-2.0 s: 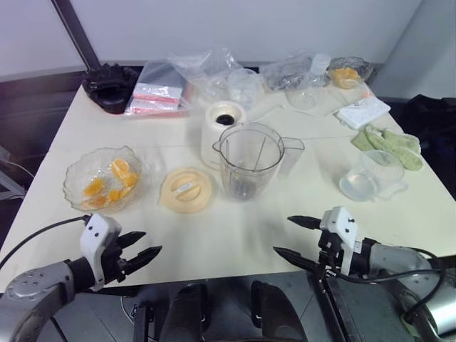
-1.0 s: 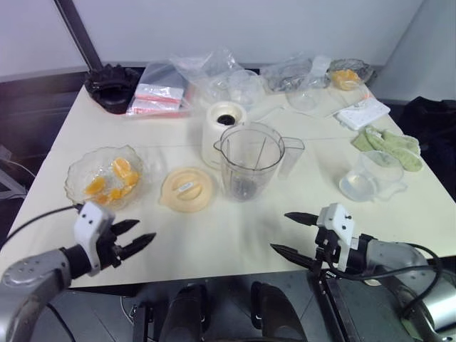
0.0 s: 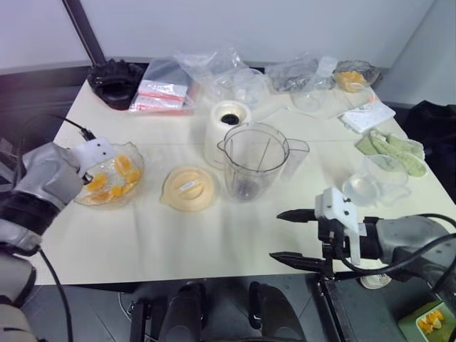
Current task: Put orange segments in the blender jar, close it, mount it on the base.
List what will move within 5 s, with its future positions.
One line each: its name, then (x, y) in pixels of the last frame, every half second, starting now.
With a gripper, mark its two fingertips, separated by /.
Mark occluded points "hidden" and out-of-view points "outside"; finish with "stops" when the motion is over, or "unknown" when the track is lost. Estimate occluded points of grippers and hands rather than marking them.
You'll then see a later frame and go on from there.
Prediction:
left gripper: (98, 170)/(102, 178) (100, 168)/(104, 175) (101, 166)/(106, 172) (101, 167)/(106, 173) (102, 170)/(107, 177) (100, 173)/(106, 181) (98, 176)/(102, 186) (99, 176)/(103, 187) (103, 175)/(108, 185) (105, 177)/(108, 187) (105, 178)/(108, 185)
right gripper: (276, 217)/(269, 254) (275, 217)/(266, 253) (273, 217)/(263, 252) (271, 216)/(260, 251) (271, 214)/(259, 248) (270, 214)/(256, 247) (268, 209)/(254, 241) (267, 209)/(252, 240) stops

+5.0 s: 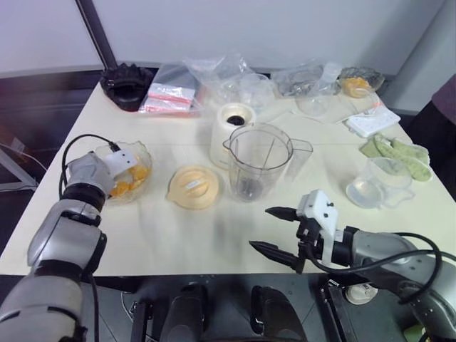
orange segment: (104, 182) (108, 172) (109, 174) (109, 176) (111, 175) (111, 175) (111, 170) (111, 157) (104, 137) (115, 165) (115, 164)
left gripper: (105, 178)/(108, 185) (100, 167)/(105, 173) (102, 169)/(109, 176) (104, 170)/(112, 179) (106, 169)/(115, 179) (107, 170)/(114, 178) (108, 167)/(113, 172) (109, 155)/(113, 160) (110, 114)/(114, 118) (139, 75)/(143, 79) (116, 140)/(120, 146)
right gripper: (264, 210)/(249, 242) (264, 209)/(249, 240) (265, 208)/(248, 239) (265, 207)/(248, 237) (263, 207)/(246, 237) (262, 207)/(246, 237) (269, 205)/(252, 234) (285, 200)/(269, 229) (303, 194)/(284, 220) (317, 190)/(296, 213) (322, 187)/(301, 212)

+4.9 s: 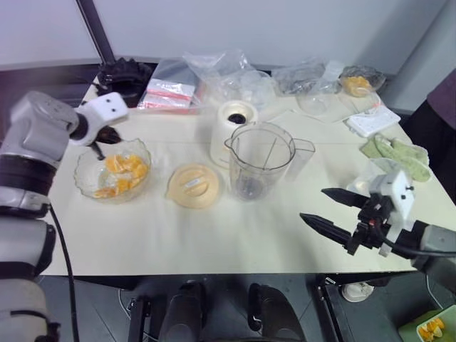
left gripper: (118, 134)/(122, 140) (111, 163)/(115, 168) (117, 172)/(121, 176) (127, 165)/(131, 170) (133, 161)/(136, 166) (139, 157)/(141, 162) (139, 158)/(142, 163) (131, 156)/(135, 161) (106, 145)/(111, 149) (85, 150)/(108, 160) (91, 146)/(115, 159)
right gripper: (321, 190)/(299, 214) (325, 178)/(307, 206) (328, 161)/(313, 195) (325, 150)/(312, 191) (320, 153)/(308, 194) (313, 162)/(302, 202) (312, 165)/(300, 204) (309, 165)/(298, 204) (308, 168)/(295, 204) (302, 172)/(288, 207) (295, 184)/(278, 219)

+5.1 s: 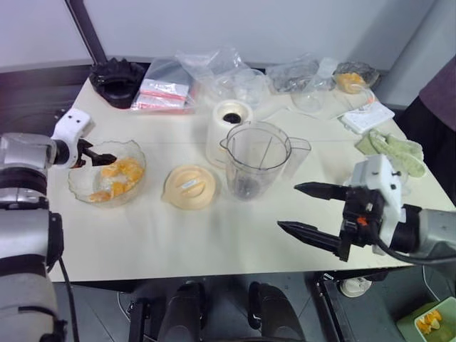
orange segment: (110, 169) (110, 169) (114, 168) (112, 169) (113, 170) (111, 171) (100, 166) (94, 129) (154, 58) (271, 99) (258, 166)
left gripper: (93, 145)/(118, 158) (112, 136)/(129, 152) (111, 161)/(125, 177) (111, 162)/(123, 176) (105, 165)/(115, 179) (108, 168)/(114, 175) (98, 162)/(103, 169) (104, 126)/(108, 130) (162, 51)/(166, 56) (279, 100)/(284, 105) (273, 133)/(280, 151)
right gripper: (294, 187)/(276, 222) (305, 184)/(296, 214) (306, 180)/(297, 209) (309, 181)/(299, 209) (313, 181)/(301, 209) (311, 179)/(299, 206) (312, 177)/(299, 206) (335, 170)/(320, 197) (341, 170)/(321, 196) (338, 173)/(316, 198) (336, 178)/(313, 203)

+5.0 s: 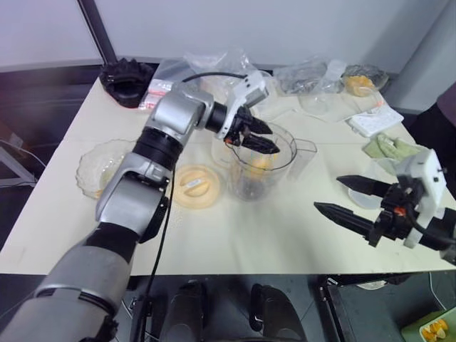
orange segment: (258, 166) (245, 173) (247, 174) (245, 173) (242, 173) (238, 172) (237, 173) (236, 173) stops
clear plastic measuring cup: (383, 183) (380, 182) (382, 183) (380, 182) (377, 179) (373, 175) (373, 174) (374, 172) (374, 98) (343, 101) (311, 104)
left gripper: (273, 133)/(280, 151) (264, 61)/(282, 88) (207, 148)/(222, 175) (224, 176)/(240, 209) (223, 175)/(238, 208) (222, 174)/(237, 208) (215, 172)/(229, 206) (208, 164)/(222, 196) (187, 141)/(204, 169) stops
right gripper: (336, 178)/(313, 203) (339, 185)/(316, 207) (368, 177)/(333, 179) (405, 199)/(369, 200) (411, 191)/(380, 192) (417, 182)/(391, 185) (399, 180)/(390, 182) (396, 178)/(391, 180) (403, 103)/(398, 106) (373, 98)/(368, 102) (343, 94)/(339, 98)

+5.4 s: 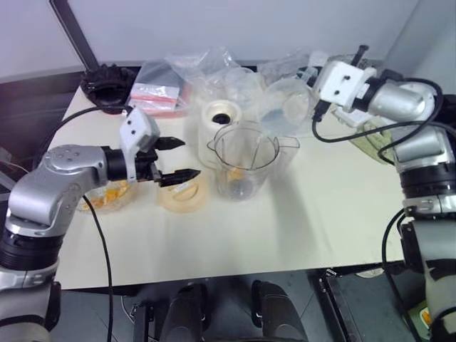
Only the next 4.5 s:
orange segment: (234, 173) (234, 173) (234, 173) (234, 173) (232, 173) (229, 174) (229, 174) (230, 174) (240, 174) (247, 175)
clear plastic measuring cup: (286, 107) (320, 107) (364, 108) (389, 141) (370, 179) (362, 176) (360, 176) (362, 177) (376, 184) (384, 188)
left gripper: (186, 143)/(201, 172) (190, 147)/(205, 176) (196, 149)/(210, 179) (205, 154)/(217, 185) (205, 155)/(217, 186) (202, 158)/(214, 188) (198, 158)/(211, 186) (176, 154)/(190, 181) (182, 161)/(191, 185) (189, 171)/(202, 190)
right gripper: (318, 90)/(316, 94) (352, 100)/(348, 104) (395, 113)/(390, 116) (415, 152)/(410, 155) (394, 187)/(389, 189) (397, 186)/(376, 188) (400, 194)/(368, 191) (403, 196)/(365, 194) (390, 219)/(355, 222) (358, 183)/(330, 193)

